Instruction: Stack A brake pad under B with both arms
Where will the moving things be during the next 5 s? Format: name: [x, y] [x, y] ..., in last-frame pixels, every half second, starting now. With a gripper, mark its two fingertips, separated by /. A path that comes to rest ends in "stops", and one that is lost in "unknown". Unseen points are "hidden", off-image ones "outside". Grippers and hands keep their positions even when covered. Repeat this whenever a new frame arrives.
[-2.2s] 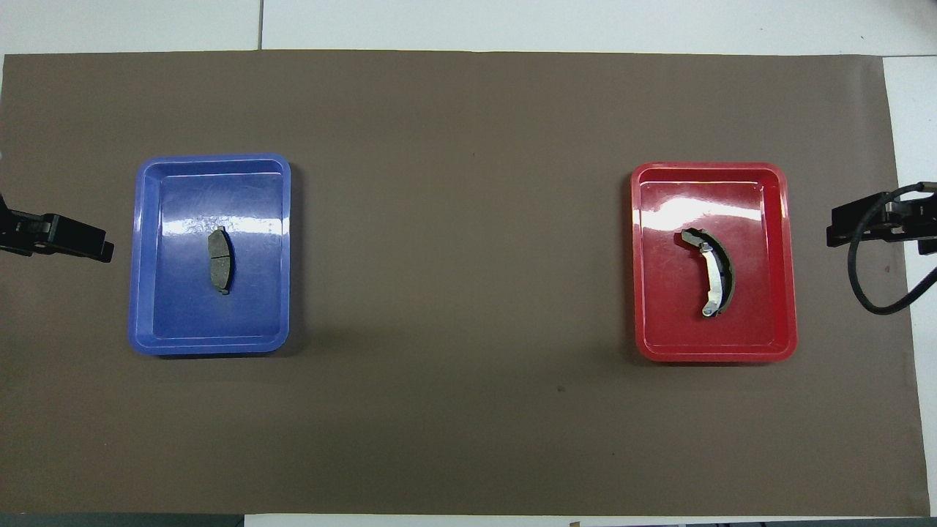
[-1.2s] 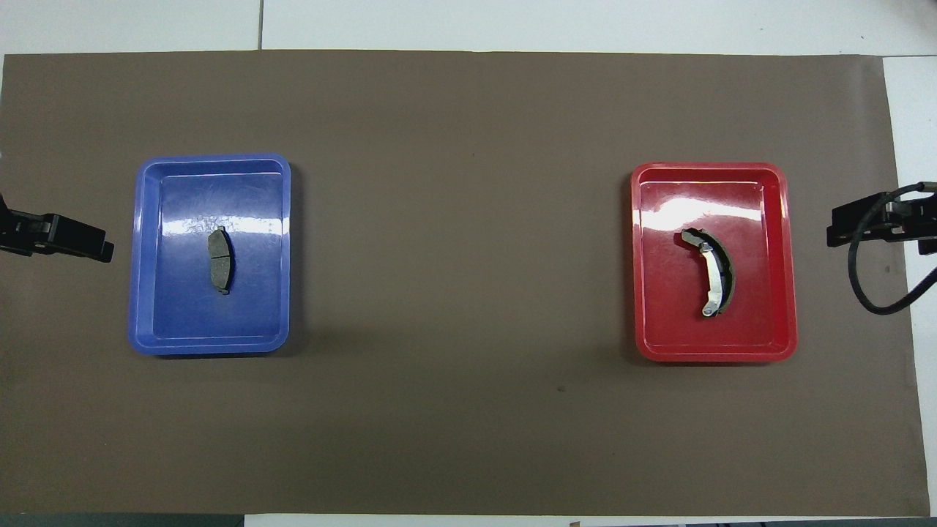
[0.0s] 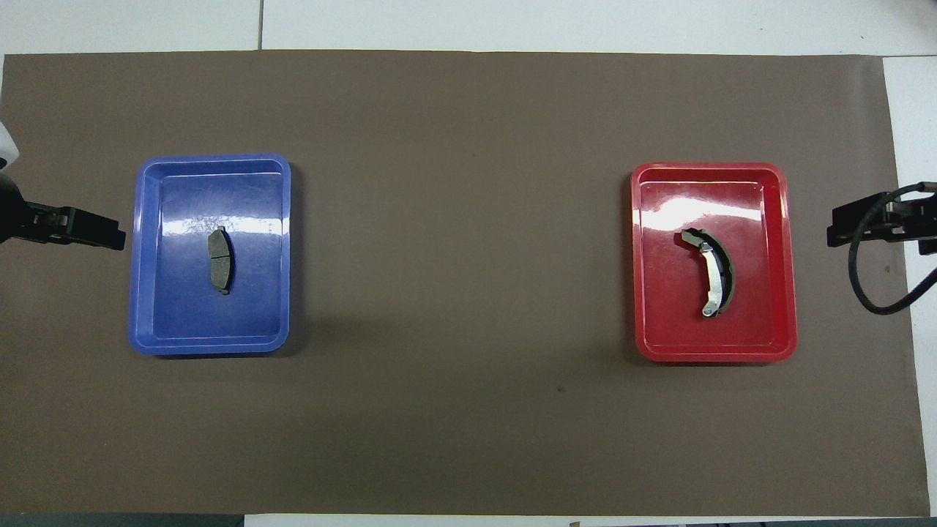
small grey brake pad: [220, 261] [220, 261] [220, 261] [220, 261] [217, 261] [275, 260] [384, 258] [447, 263] stops
curved brake shoe: [710, 271] [710, 271] [710, 271] [710, 271] [710, 271] [710, 271] [710, 271] [707, 273] [709, 269] [661, 249] [566, 237]
robot's left gripper: [111, 237]/[38, 233] [177, 243]/[119, 240] [221, 253]/[171, 253] [233, 258]/[185, 260] [231, 261]/[210, 262] [230, 242]/[206, 241] [402, 255]/[377, 255] [457, 260]/[436, 260] [470, 256]/[436, 258] [406, 243]/[347, 248] [253, 237]/[193, 235]
robot's right gripper: [923, 243]/[836, 236] [919, 241]/[833, 234] [863, 239]/[788, 236] [777, 245]/[720, 249] [751, 258]/[700, 264] [742, 258]/[694, 265] [739, 262]/[693, 272] [724, 267]/[702, 273] [729, 265]/[706, 269] [683, 247]/[658, 248] [584, 232]/[558, 232]

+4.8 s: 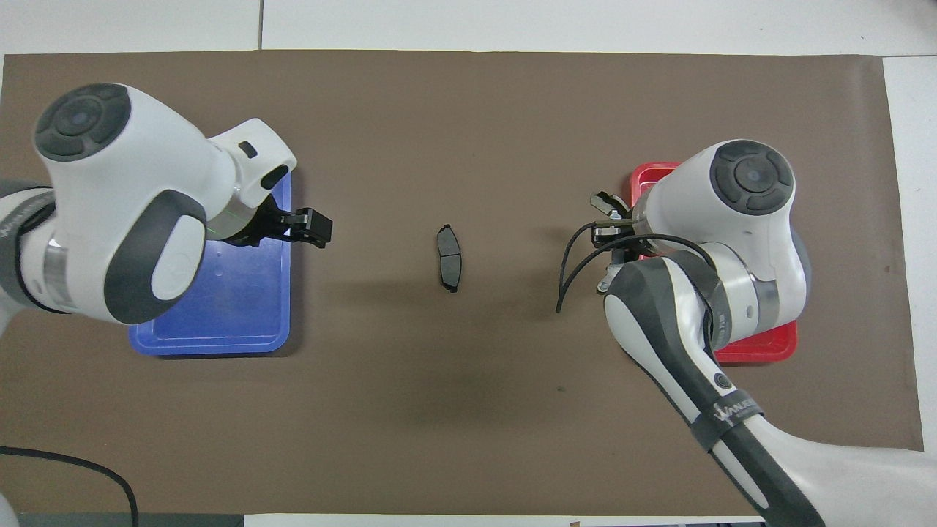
curved brake shoe: [616, 242] [513, 233] [472, 244] [453, 254] hidden hidden hidden [451, 258] stops
robot's left gripper: [318, 235]/[258, 236] [207, 254]/[142, 250] [147, 262]/[72, 255] [135, 238]/[60, 233] [112, 249]/[37, 248] [111, 249]/[37, 248] [108, 248]/[33, 247] [98, 246]/[23, 246] [100, 245]/[25, 245] [95, 245]/[20, 246] [88, 228]/[11, 229]
robot's right gripper: [635, 243]/[609, 243] [533, 230]/[508, 231] [491, 237]/[468, 239] [477, 247]/[454, 250] [475, 249]/[452, 252] [474, 250]/[452, 253] [481, 249]/[446, 254] [500, 241]/[449, 249] [650, 175]/[587, 170] [812, 184]/[735, 172] [926, 246]/[838, 231]

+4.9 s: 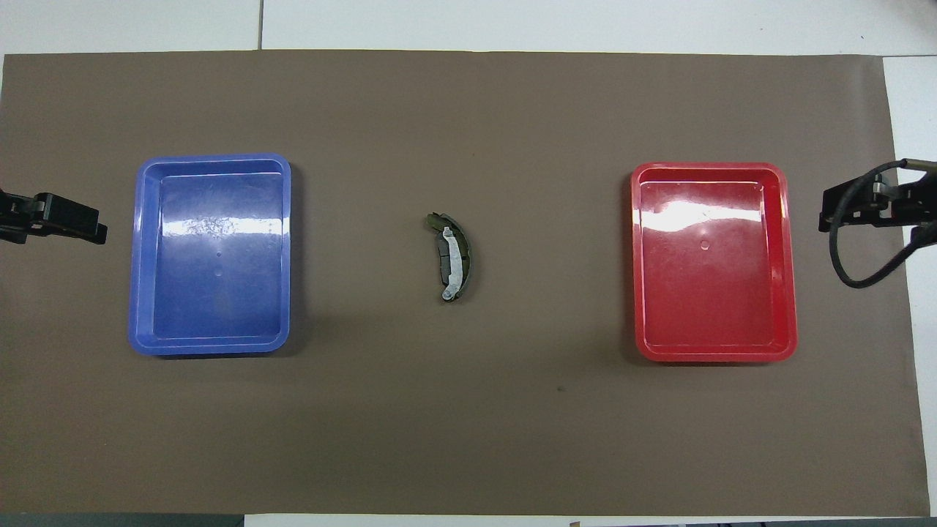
robot's right gripper: [915, 237]/[828, 222] outside/[855, 238] [936, 244]/[848, 232] [934, 243]/[846, 231] [924, 240]/[834, 233] [934, 239]/[843, 231] outside/[855, 230] outside/[850, 228] stops

